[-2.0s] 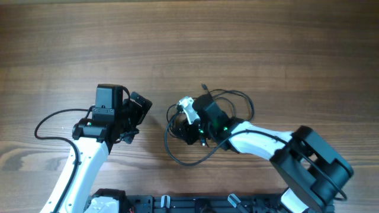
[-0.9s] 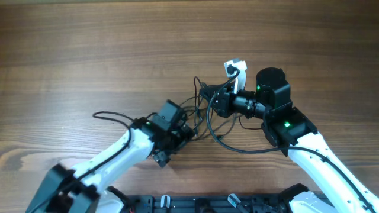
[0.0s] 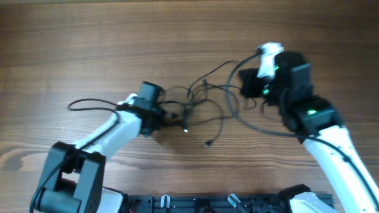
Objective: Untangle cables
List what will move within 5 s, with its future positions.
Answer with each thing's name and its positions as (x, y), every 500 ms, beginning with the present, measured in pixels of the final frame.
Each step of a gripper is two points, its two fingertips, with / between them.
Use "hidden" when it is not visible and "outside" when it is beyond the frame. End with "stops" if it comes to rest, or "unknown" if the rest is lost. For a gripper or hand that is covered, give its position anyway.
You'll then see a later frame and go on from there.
black cable with silver USB plug: (187, 108) (156, 103) (160, 103) stops
thin black cable: (192, 112) (174, 112) (182, 116) (182, 116) (182, 116) (182, 117) (184, 116) (185, 116) (185, 116) (185, 114) (186, 110)
thick black cable: (216, 89) (256, 77) (246, 97) (229, 108) (228, 108) (235, 107) (261, 92) (257, 94) (248, 99) (268, 83) (302, 57)
robot's left gripper: (155, 120)/(155, 120) (126, 120)/(126, 120) (139, 117)/(139, 117) (139, 117)/(140, 117) (139, 117)/(140, 117) (139, 118)/(140, 116) (138, 122)/(140, 118) stops
robot's right gripper: (245, 70)/(245, 70) (371, 43)/(371, 43) (251, 87)/(252, 87) (228, 113)/(238, 115) (233, 113)/(247, 121) (238, 116)/(238, 116) (291, 58)/(291, 58) (278, 77)/(279, 78) (253, 109)/(272, 116) (265, 109)/(266, 109) (264, 66)/(264, 66)

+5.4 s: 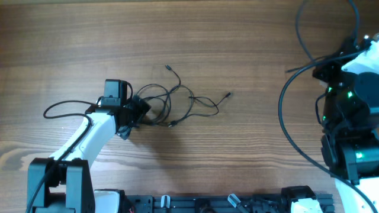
thick black cable: (329, 36) (333, 33) (338, 30) hidden hidden hidden hidden (362, 119) (355, 120) (343, 112) (342, 112)
robot's left gripper: (132, 127)/(145, 111) (134, 121)/(158, 112) (118, 116)/(148, 120) stops
robot's right gripper: (350, 39)/(350, 39) (357, 42)/(357, 42) (372, 33)/(372, 33) outside outside (374, 77)/outside (350, 64)/(367, 85) (367, 64)/(361, 94) (334, 60)/(323, 89) (342, 75)/(349, 94) (343, 113)/(349, 124)

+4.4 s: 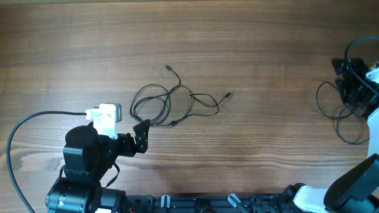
black cable with silver USB plug: (159, 103) (159, 103) (159, 103) (159, 103) (159, 103) (159, 103) (159, 104) (189, 105) (208, 105) stops
thin black cable: (187, 108) (187, 108) (187, 108) (187, 108) (187, 108) (187, 108) (187, 110) (215, 108) (231, 108) (225, 109) (225, 109)
thick black cable: (343, 112) (342, 112) (341, 112) (351, 108) (357, 106) stops
robot's left gripper: (117, 118)/(148, 121) (117, 118)/(148, 121) (117, 118)/(148, 121) (117, 118)/(148, 121) (117, 118)/(148, 121) (117, 118)/(148, 121) (117, 118)/(148, 121) (117, 118)/(148, 121) (139, 119)/(164, 123) (158, 113)/(182, 110) (169, 110)/(189, 110)
robot's right gripper: (334, 62)/(338, 80) (346, 106)/(355, 124) (349, 115)/(349, 115) outside (341, 65)/(359, 85) (215, 81)/(234, 76) (209, 104)/(211, 103) (256, 77)/(257, 77) (248, 90)/(248, 90) (242, 93)/(242, 93) (242, 93)/(242, 93)

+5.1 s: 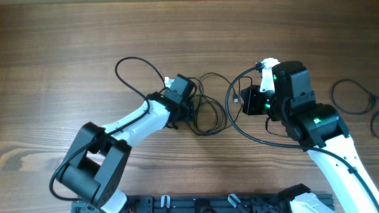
black cable with silver USB plug: (208, 105) (200, 104) (179, 101) (158, 98) (144, 97) (143, 97) (142, 96) (145, 97) (149, 99) (150, 107) (146, 130)
thin black cable: (225, 109) (222, 111) (213, 115) (204, 119) (192, 121) (182, 121) (187, 118) (198, 109) (209, 101) (227, 90) (258, 77)
robot's left gripper: (168, 111)/(189, 111) (165, 114)/(167, 114) (106, 107)/(106, 107) (101, 99)/(101, 99) (117, 97)/(117, 97) (113, 98)/(113, 98) (112, 98)/(112, 98) (112, 98)/(112, 98) (107, 105)/(107, 105) (68, 137)/(67, 137) (77, 123)/(77, 123)
robot's right gripper: (242, 93)/(242, 93) (243, 95)/(243, 95) (314, 93)/(314, 94) (261, 85)/(261, 85) (208, 105)/(228, 103) (157, 130)/(173, 113) (149, 129)/(164, 115) (155, 125)/(158, 122) (172, 120)/(172, 120) (307, 67)/(307, 67) (294, 62)/(294, 62)

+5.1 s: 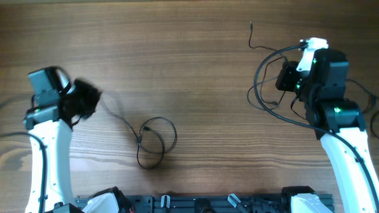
black cable with silver USB plug: (145, 136) (149, 94) (156, 113) (157, 118) (157, 118) (157, 118) (157, 118) (157, 118) (157, 118) (156, 118) (159, 108)
thin black cable: (266, 74) (267, 90) (266, 95) (285, 43) (304, 32) (321, 36) (339, 39) (343, 40) stops
robot's left gripper: (99, 93)/(99, 93) (136, 58)/(136, 58) (134, 83)/(153, 75) (134, 84)/(153, 75) (134, 84)/(153, 75) (134, 84)/(153, 75) (134, 84)/(153, 75) (134, 84)/(153, 75) (122, 84)/(140, 71) (93, 109)/(106, 86) (94, 110)/(106, 87)
robot's right gripper: (285, 64)/(285, 65) (277, 69)/(278, 69) (275, 75)/(275, 75) (295, 24)/(296, 24) outside (350, 14)/(377, 25) (341, 27)/(367, 41) (222, 63)/(244, 70) (165, 105)/(186, 94) (151, 117)/(168, 102) (164, 102)/(164, 102)

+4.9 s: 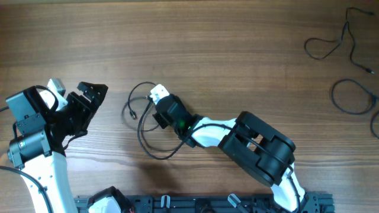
black cable with silver USB plug: (151, 115) (192, 80) (240, 62) (278, 47) (269, 47) (271, 50) (269, 50) (264, 48) (252, 46) stops
robot's right gripper: (158, 102)/(159, 102) (223, 60)/(224, 60) (297, 24)/(297, 24) outside (280, 10)/(285, 7) (252, 38)/(278, 24) (306, 59)/(322, 66) (292, 62)/(292, 62) (289, 43)/(317, 52) (308, 92)/(345, 100) (298, 153)/(323, 169)

